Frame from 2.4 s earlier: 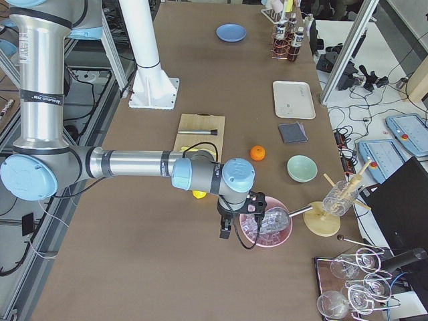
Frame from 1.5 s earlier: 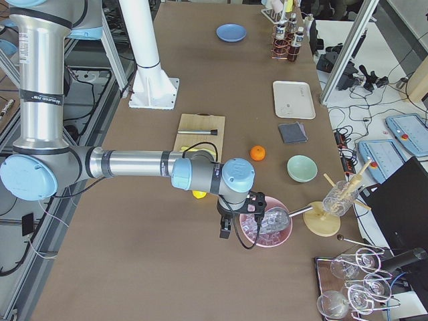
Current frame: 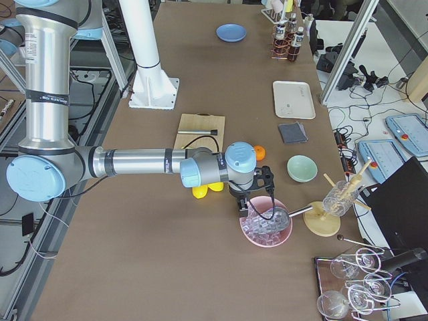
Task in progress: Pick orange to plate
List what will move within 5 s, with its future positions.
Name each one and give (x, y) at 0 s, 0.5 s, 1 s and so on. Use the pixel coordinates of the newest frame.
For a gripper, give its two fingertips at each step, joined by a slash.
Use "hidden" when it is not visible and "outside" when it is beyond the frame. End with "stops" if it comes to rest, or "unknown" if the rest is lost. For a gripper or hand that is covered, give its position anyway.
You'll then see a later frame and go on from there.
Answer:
blue plate: (231, 32) (231, 32) (231, 32) (232, 32) (234, 33) (236, 34) (238, 48) (240, 68) (241, 86) (239, 90) (238, 92)
robot's left gripper: outside/(241, 2) (240, 17)/(237, 22) (236, 24)/(233, 28) (234, 28)/(233, 29) (233, 28)/(232, 29) (236, 29)/(236, 29) (246, 33)/(246, 33) (248, 57)/(248, 58) (238, 78)/(238, 78) (237, 80)/(237, 81) (246, 50)/(245, 54)
robot's right gripper: (238, 190)/(242, 212) (241, 182)/(245, 203) (240, 179)/(244, 200) (240, 180)/(244, 200) (240, 180)/(244, 200) (240, 180)/(244, 200) (241, 179)/(245, 199) (241, 177)/(246, 197) (241, 177)/(246, 197) (243, 174)/(248, 193) (254, 151)/(256, 168)

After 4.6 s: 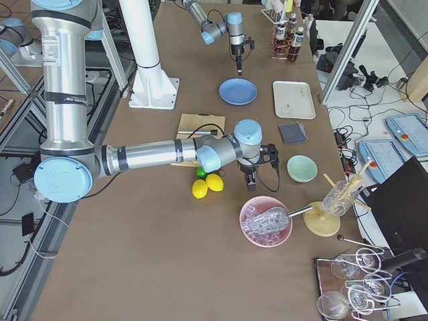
orange: hidden (257, 153) (257, 153) (257, 153) (257, 153) (257, 147) (257, 136) (257, 125) (253, 111) (242, 95) (237, 87)
robot's left gripper: (239, 76)/(239, 78) (248, 38)/(246, 42) (253, 4)/(249, 8) outside/(244, 2) outside/(243, 2) stops
robot's right gripper: (246, 169)/(250, 189) (255, 143)/(256, 160) (257, 132)/(258, 146) (259, 139)/(261, 152) (258, 144)/(260, 158) (257, 146)/(259, 159) (256, 146)/(257, 159) (258, 131)/(259, 142) (250, 100)/(247, 110) (238, 82)/(234, 90) (237, 84)/(233, 91)

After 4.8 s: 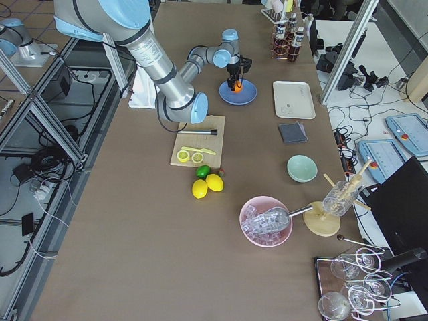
robot's right gripper: (237, 83)/(233, 91) (237, 85)/(234, 92) (242, 84)/(238, 93) (258, 83)/(255, 94) (269, 117)/(271, 131) (255, 166)/(262, 185) (239, 192)/(242, 214) (230, 208)/(230, 230) stops

